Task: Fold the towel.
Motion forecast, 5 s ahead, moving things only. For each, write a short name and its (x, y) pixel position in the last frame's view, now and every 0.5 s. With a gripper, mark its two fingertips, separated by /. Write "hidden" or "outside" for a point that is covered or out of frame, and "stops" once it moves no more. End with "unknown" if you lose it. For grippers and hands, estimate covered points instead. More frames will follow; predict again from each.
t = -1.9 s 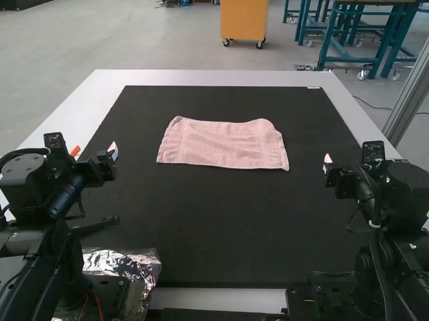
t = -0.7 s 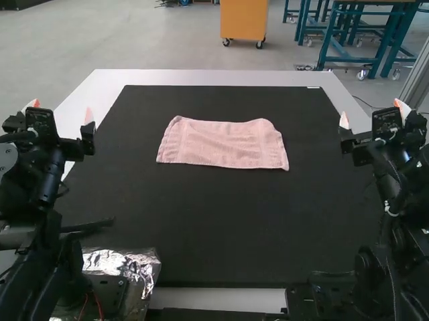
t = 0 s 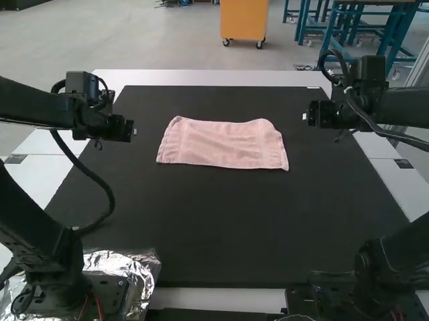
pink towel: (223, 144) (223, 144) (223, 144) (223, 144) (223, 144) (223, 144) (223, 144) (226, 141) (231, 140) (232, 145) (232, 145)
robot's left gripper: (103, 130)/(133, 131) (122, 124)/(149, 124) (132, 121)/(157, 120) (144, 121)/(167, 121) (149, 126)/(171, 126) (152, 129)/(174, 129) (167, 129)/(167, 129) (167, 119)/(167, 119) (153, 112)/(153, 112) (156, 108)/(169, 108) (158, 114)/(179, 113)
robot's right gripper: (307, 118)/(337, 114) (293, 139)/(319, 138) (278, 139)/(301, 137) (272, 130)/(294, 128) (269, 131)/(290, 130) (264, 135)/(284, 133) (272, 135)/(272, 135) (275, 128)/(275, 128) (285, 126)/(285, 126) (286, 134)/(286, 134) (286, 132)/(286, 132)

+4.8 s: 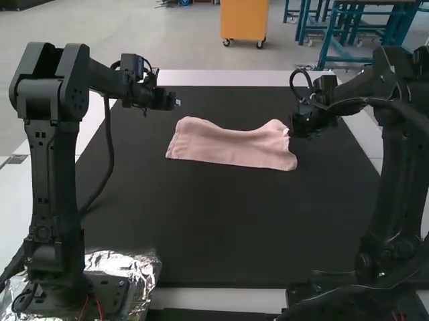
pink towel: (232, 145) (232, 144) (232, 144) (231, 143) (228, 142) (227, 142) (228, 147) (229, 154) (229, 156) stops
robot's left gripper: (156, 103)/(178, 103) (161, 116)/(181, 115) (170, 124)/(188, 123) (181, 125)/(181, 125) (172, 118)/(172, 118) (167, 120)/(167, 120) (162, 135)/(162, 135) (160, 145)/(163, 145) (145, 146)/(169, 144) (137, 135)/(160, 131) (138, 136)/(161, 131)
robot's right gripper: (286, 134)/(286, 134) (286, 131)/(286, 131) (285, 129)/(285, 129) (285, 128)/(285, 128) (285, 130)/(285, 130) (286, 131)/(286, 131) (288, 142)/(288, 142) (289, 151)/(289, 151) (283, 153)/(304, 154) (282, 152)/(302, 153) (281, 160)/(288, 160)

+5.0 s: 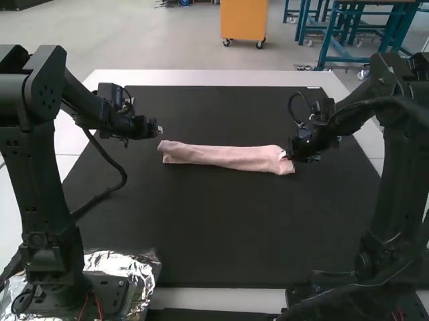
pink towel: (228, 158) (226, 155) (225, 153) (223, 150) stops
robot's left gripper: (138, 136)/(161, 131) (138, 129)/(161, 125) (142, 128)/(165, 123) (142, 126)/(165, 121) (143, 123)/(166, 119) (151, 122)/(174, 119) (150, 122)/(173, 119) (149, 123)/(173, 120) (153, 106)/(177, 103) (134, 46)/(165, 43) outside
robot's right gripper: (281, 160)/(288, 160) (307, 134)/(307, 134) (255, 132)/(255, 132) (216, 140)/(216, 140) (197, 136)/(212, 134) (226, 124)/(226, 124) (223, 135)/(223, 135) (215, 156)/(215, 156) (216, 106)/(218, 106) outside outside

